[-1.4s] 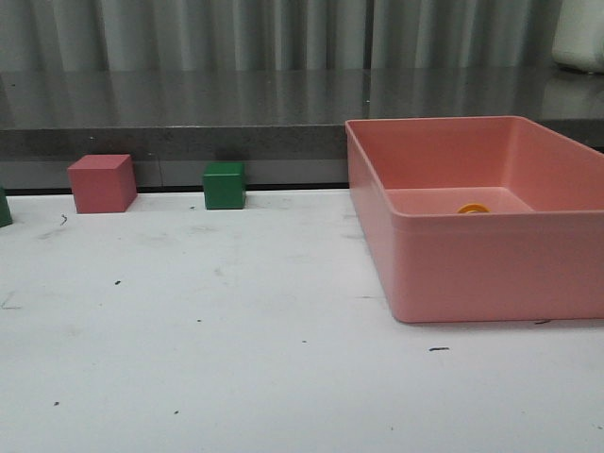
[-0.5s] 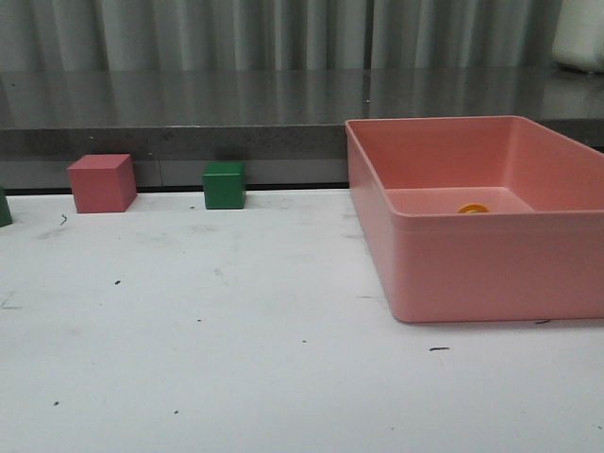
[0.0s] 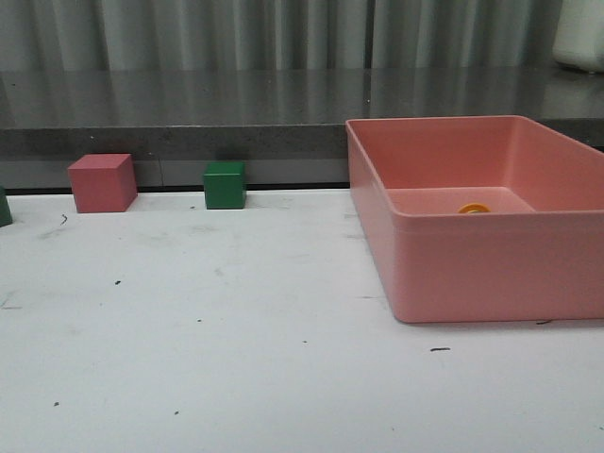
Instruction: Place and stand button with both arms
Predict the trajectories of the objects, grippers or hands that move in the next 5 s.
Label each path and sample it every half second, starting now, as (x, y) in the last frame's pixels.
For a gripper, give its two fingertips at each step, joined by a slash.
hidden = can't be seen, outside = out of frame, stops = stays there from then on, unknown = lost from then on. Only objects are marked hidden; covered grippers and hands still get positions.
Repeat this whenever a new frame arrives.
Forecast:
yellow-capped push button: (488, 236) (488, 236) (488, 236) (488, 236) (488, 236) (488, 236) (488, 236) (488, 236) (488, 236) (432, 137) (311, 125)
robot's right gripper: outside outside outside outside outside (531, 113)/(599, 112) (467, 187)/(525, 189) (456, 235)/(511, 238) (458, 254)/(495, 257) (444, 151)/(483, 154) (270, 129)/(316, 134)

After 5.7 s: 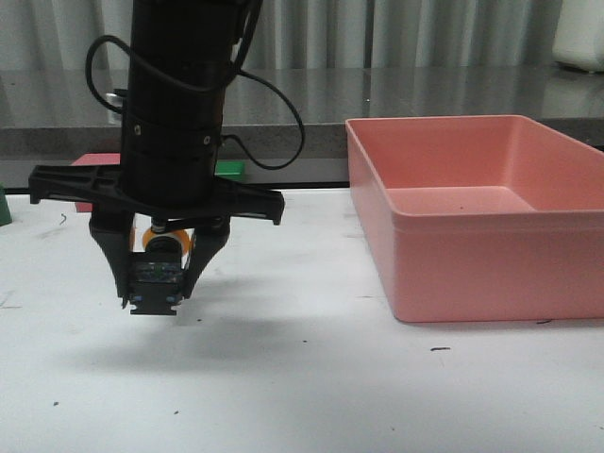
yellow-capped push button: (160, 272) (167, 305) stops
robot's left gripper: outside outside outside outside outside outside outside/(3, 98) (69, 160)/(155, 163) (107, 248)/(188, 254) (108, 289)/(185, 292) (133, 307)/(208, 307)
robot's right gripper: (131, 291)/(182, 294) (136, 319)/(188, 322) (125, 291)/(187, 294) (177, 92)/(242, 88) outside outside outside outside outside stops

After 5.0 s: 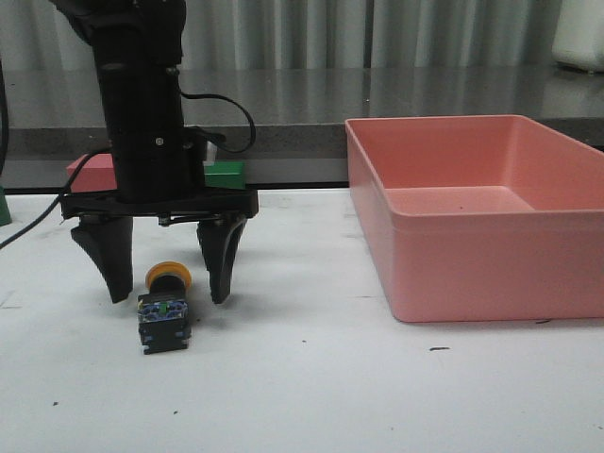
yellow-capped push button: (166, 309) (167, 308) (159, 309) (88, 233) (2, 139) (4, 155) (19, 185) (33, 237) (33, 270) (29, 280) (29, 280)
robot's left gripper: (134, 307)/(208, 308) (144, 311)/(204, 311) (151, 310)/(187, 311) (115, 217)/(148, 222) outside/(1, 131) outside outside/(33, 181) (18, 253)/(51, 257) (20, 268)/(53, 272) (1, 283)/(51, 289) outside/(10, 238)

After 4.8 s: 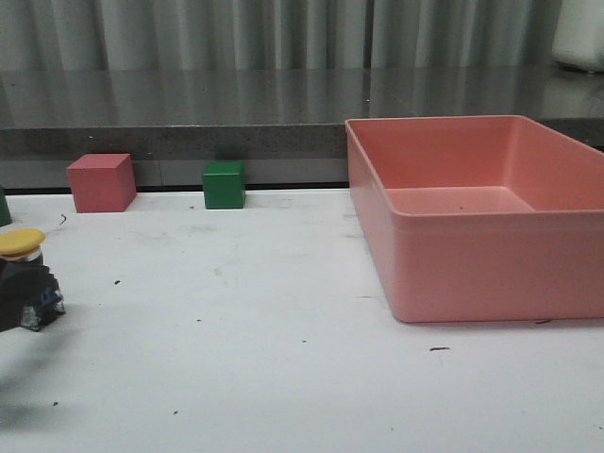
robot's left gripper: outside/(33, 300) outside outside outside outside outside outside outside outside outside outside

